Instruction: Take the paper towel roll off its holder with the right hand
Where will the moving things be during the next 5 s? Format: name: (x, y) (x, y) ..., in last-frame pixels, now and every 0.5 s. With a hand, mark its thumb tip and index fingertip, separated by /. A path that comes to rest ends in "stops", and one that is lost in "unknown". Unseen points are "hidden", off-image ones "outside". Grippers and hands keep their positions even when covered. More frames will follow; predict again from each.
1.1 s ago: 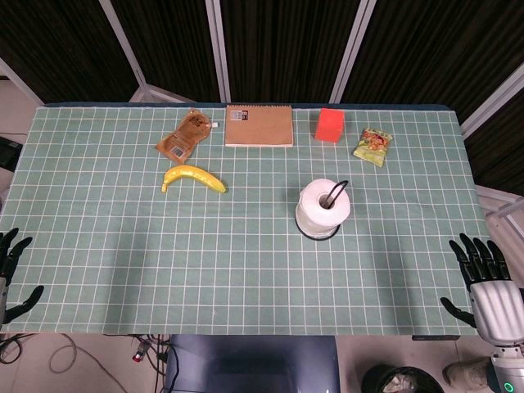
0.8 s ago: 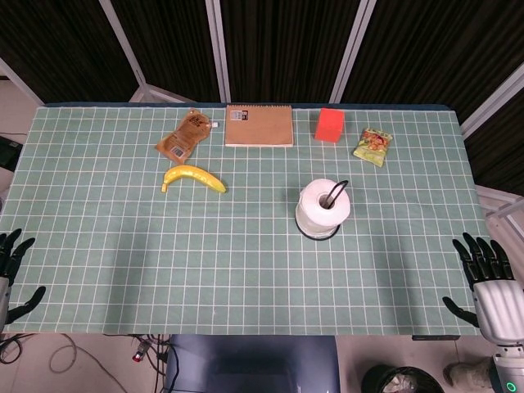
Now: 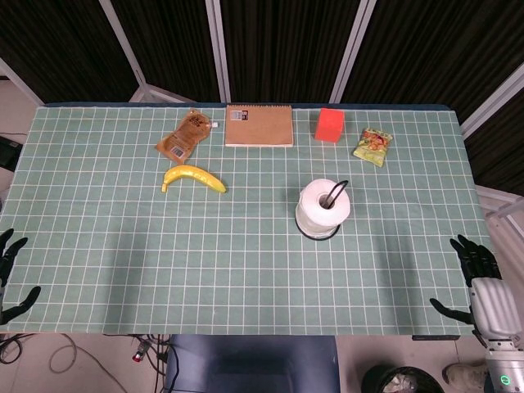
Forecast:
white paper towel roll: (323, 208) (323, 208) (323, 208) (322, 207) (321, 203) (320, 196) (354, 159) (413, 134) (434, 181) (377, 259) (325, 261)
left robot hand: (38, 287)/(26, 238) (40, 287)/(28, 238) (40, 287)/(28, 238) (38, 286)/(26, 237) (35, 286)/(22, 237) (32, 286)/(18, 237) (32, 286)/(18, 238) (31, 287)/(17, 238) (32, 287)/(18, 238) (32, 287)/(17, 238) (28, 285)/(13, 237)
right robot hand: (431, 300)/(451, 240) (381, 268)/(406, 215) (345, 243)/(367, 197) (324, 232)/(348, 189) (315, 224)/(342, 184) (314, 217)/(344, 181) (346, 188)/(384, 142) (400, 169)/(449, 119) (424, 211)/(464, 168) (376, 284)/(401, 237) (324, 285)/(344, 239)

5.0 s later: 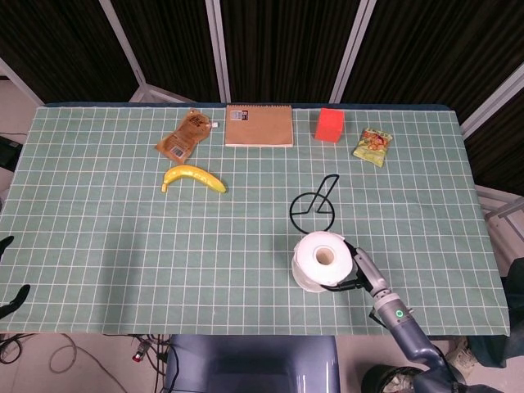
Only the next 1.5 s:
right robot hand: (321, 285)/(341, 239) (315, 282)/(331, 234) (347, 286)/(358, 227) (393, 285)/(405, 218)

